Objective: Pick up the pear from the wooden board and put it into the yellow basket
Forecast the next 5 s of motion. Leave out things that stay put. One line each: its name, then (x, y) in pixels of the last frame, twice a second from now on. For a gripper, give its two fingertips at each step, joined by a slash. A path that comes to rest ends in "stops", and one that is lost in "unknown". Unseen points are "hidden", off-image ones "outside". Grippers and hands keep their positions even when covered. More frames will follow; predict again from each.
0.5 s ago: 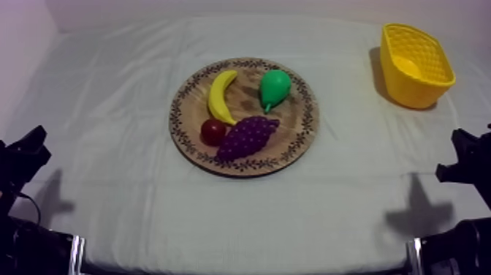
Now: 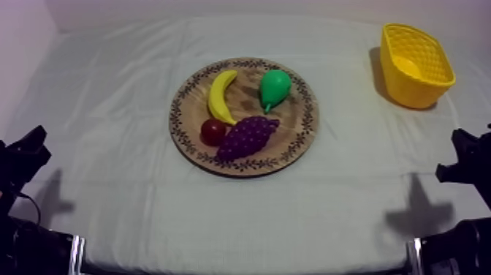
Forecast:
robot's right gripper: (455, 137)/(455, 137) (476, 114)/(476, 114) outside outside (375, 9)/(375, 9) (341, 23)/(355, 28) (303, 40)/(346, 54) (279, 62)/(322, 72) (260, 77)/(302, 84) (255, 87)/(297, 92) (254, 88)/(288, 92)

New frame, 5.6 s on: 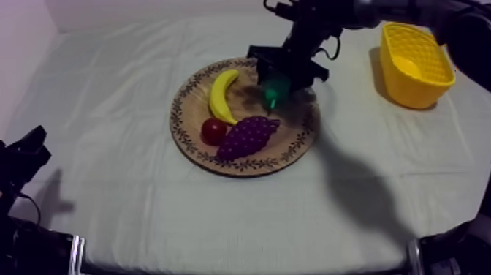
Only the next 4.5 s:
green pear: (277, 85) (315, 27) (402, 3) (440, 38) (417, 65) (419, 76) stops
robot's right gripper: (263, 86)/(293, 88) (297, 30)/(331, 37) (385, 3)/(415, 19) (423, 37)/(448, 54) (416, 41)/(445, 61) (452, 20)/(472, 33) (490, 31)/outside outside (477, 108)/(478, 108) (450, 135)/(451, 135)

